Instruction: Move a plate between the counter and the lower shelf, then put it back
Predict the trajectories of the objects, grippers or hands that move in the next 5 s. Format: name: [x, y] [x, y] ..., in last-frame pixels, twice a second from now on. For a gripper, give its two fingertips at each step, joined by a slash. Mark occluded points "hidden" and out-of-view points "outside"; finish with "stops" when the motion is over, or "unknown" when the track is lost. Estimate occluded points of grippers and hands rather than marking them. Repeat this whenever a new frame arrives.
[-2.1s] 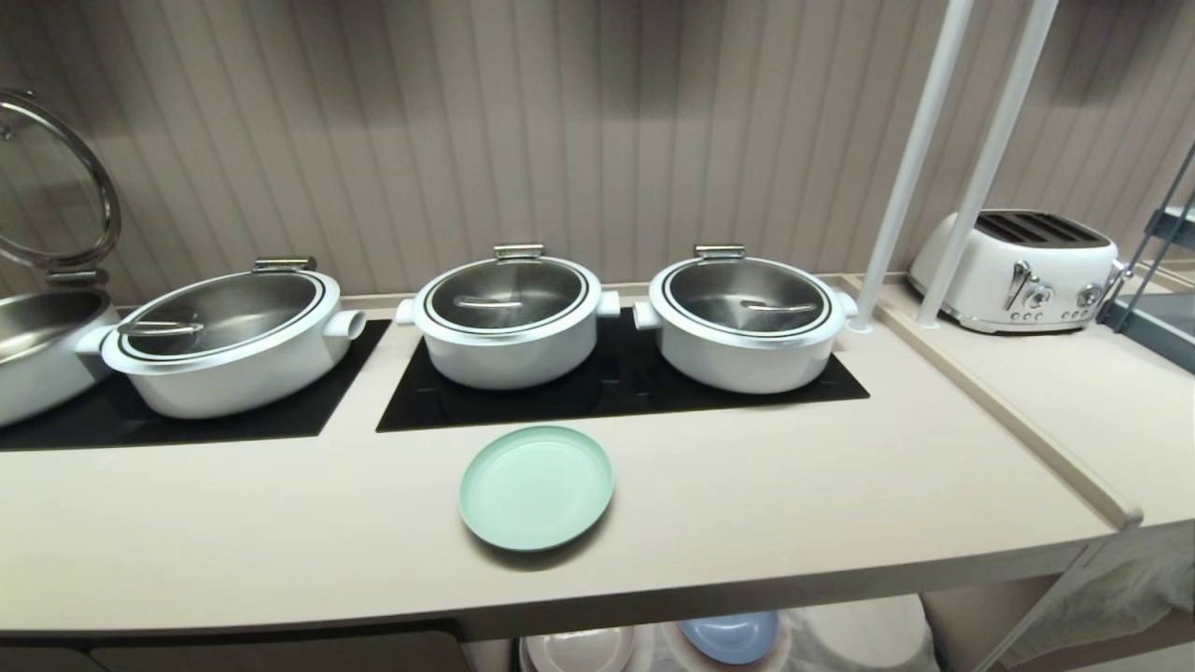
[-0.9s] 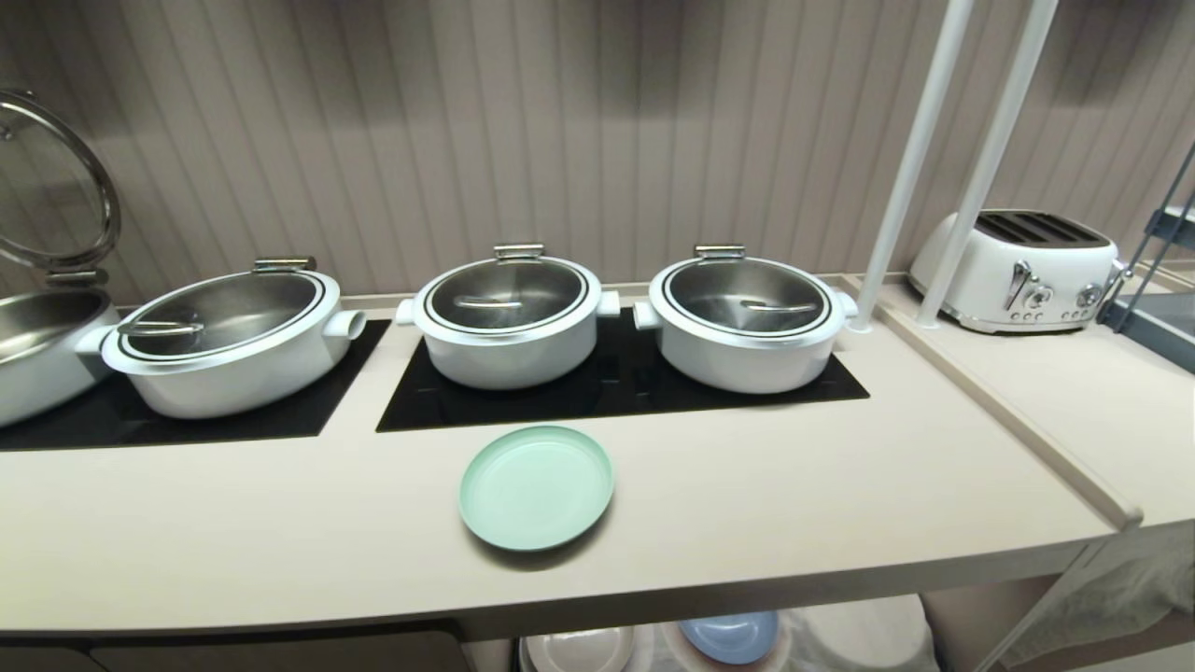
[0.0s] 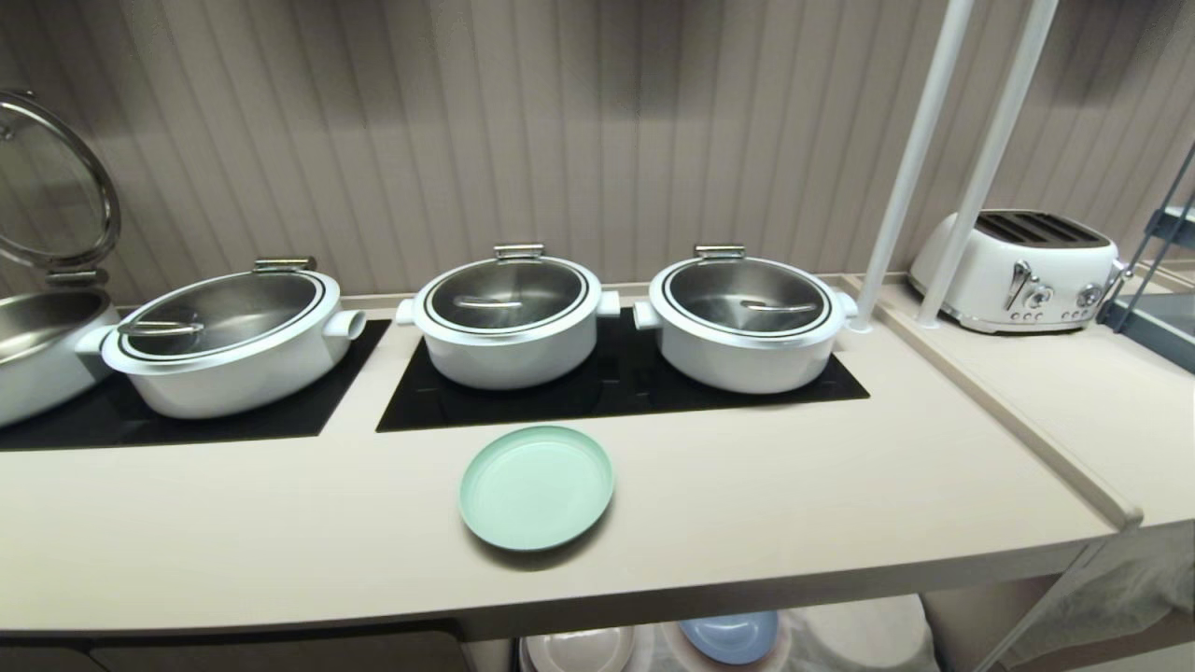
robot's left gripper: outside [37, 546]/[41, 546] [185, 530]/[189, 529] [341, 485]/[344, 484] [430, 476]/[433, 475] [445, 490]/[448, 489] [441, 509]/[443, 507] [406, 520]/[462, 496] [403, 518]/[482, 487] [416, 497]/[496, 465] [419, 511]/[499, 479]

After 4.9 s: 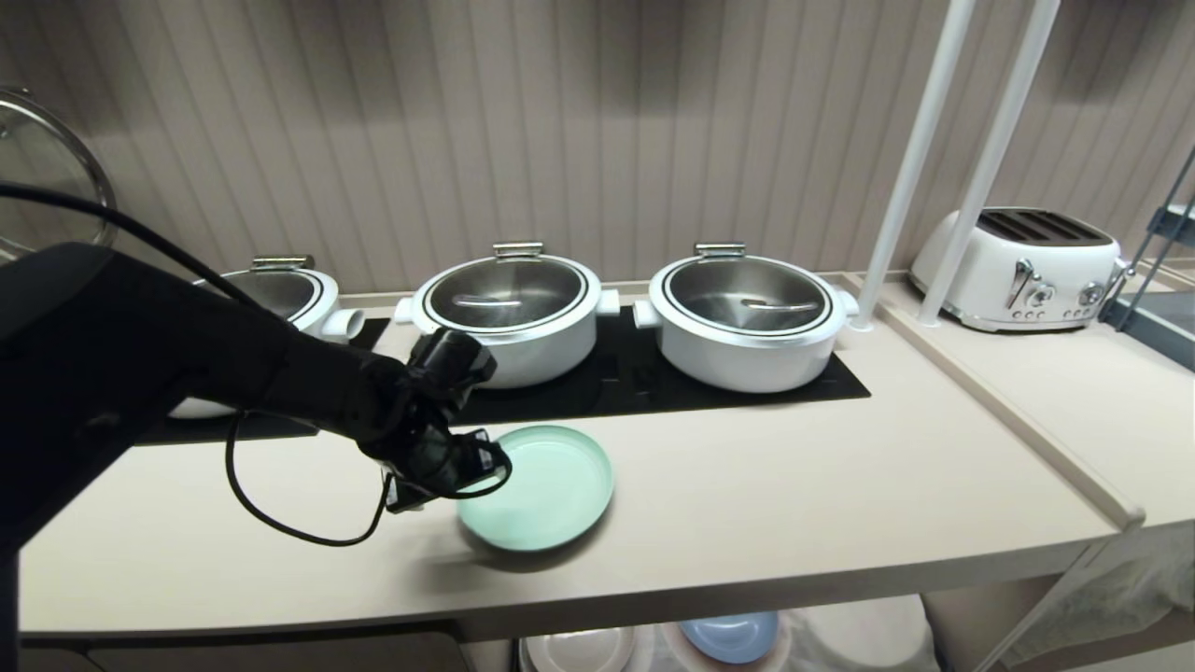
mint green plate: [536, 487] [536, 487] [536, 487] [536, 487] [536, 487] [532, 475] [530, 470] [508, 507] [469, 546] [430, 579] [407, 590]
robot's left gripper: [419, 506]/[499, 474] [416, 519]/[497, 487] [426, 513]/[504, 481] [427, 518]/[505, 487] [437, 514]/[492, 491] [460, 499]/[467, 496] [458, 495]/[464, 492] [431, 533]/[435, 530] [372, 586]/[376, 583] [330, 625]/[334, 621] [300, 648]/[305, 644]

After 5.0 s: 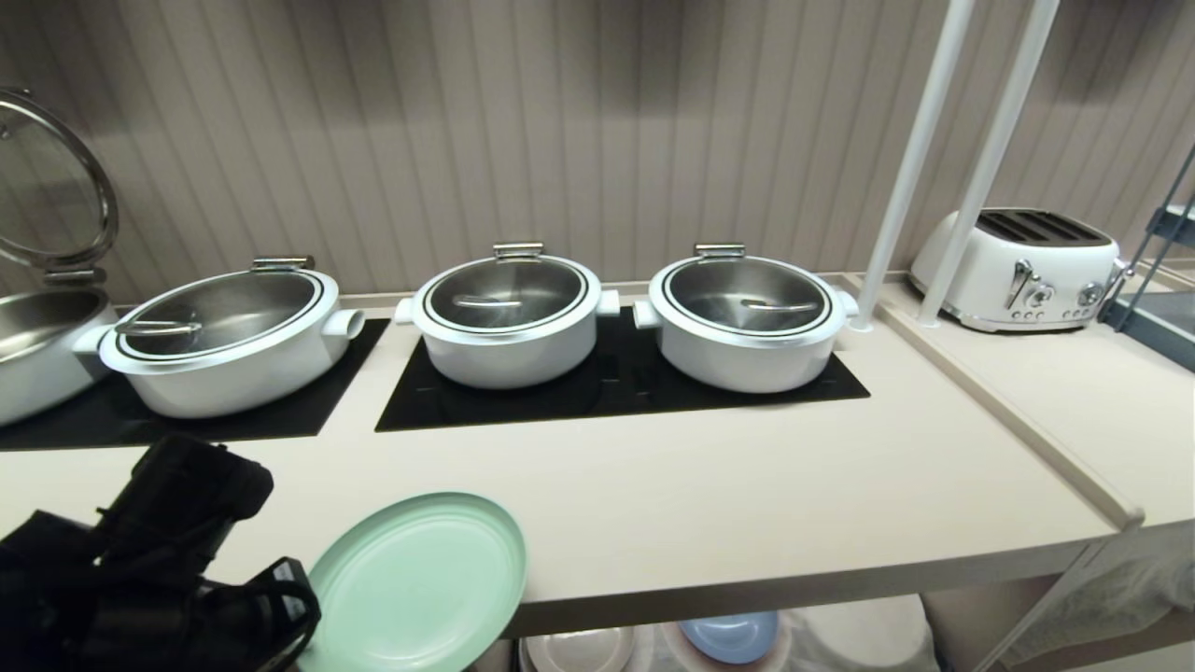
mint green plate: [407, 590] [407, 615] [403, 637] [404, 641] [406, 644] [408, 647] [405, 654] [393, 661] [392, 659] [398, 647] [403, 638]
robot's left gripper: [300, 648]/[305, 644] outside outside outside outside outside outside outside outside outside outside

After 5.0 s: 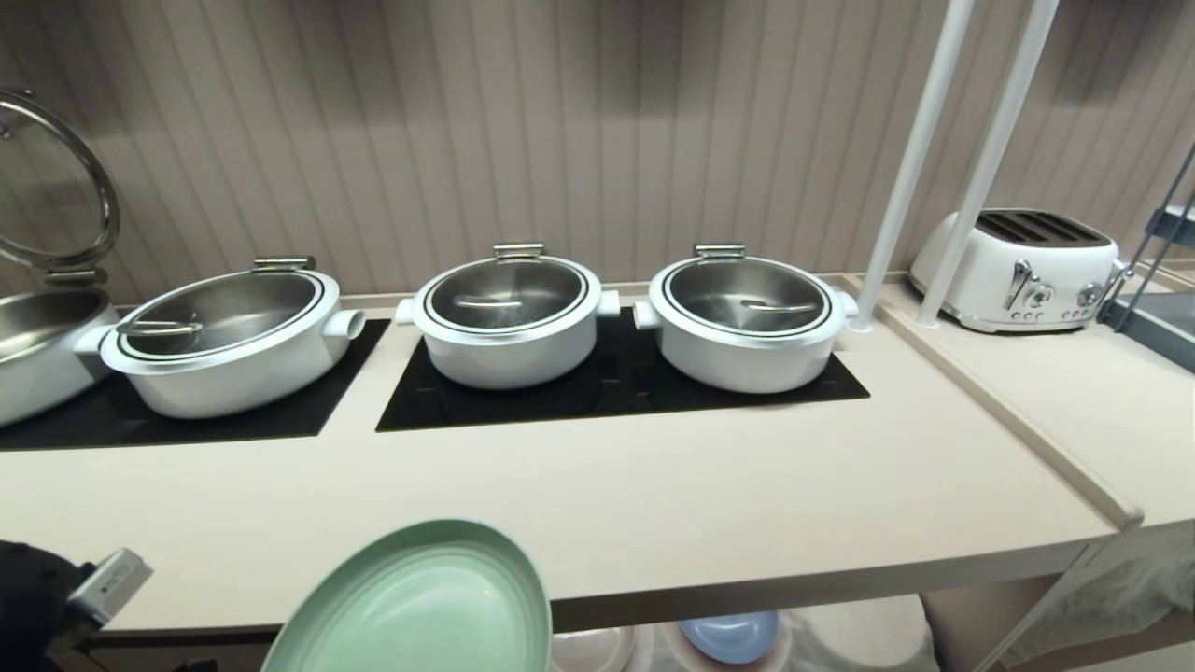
mint green plate: [403, 638] [408, 665] [408, 670] [412, 670] stops

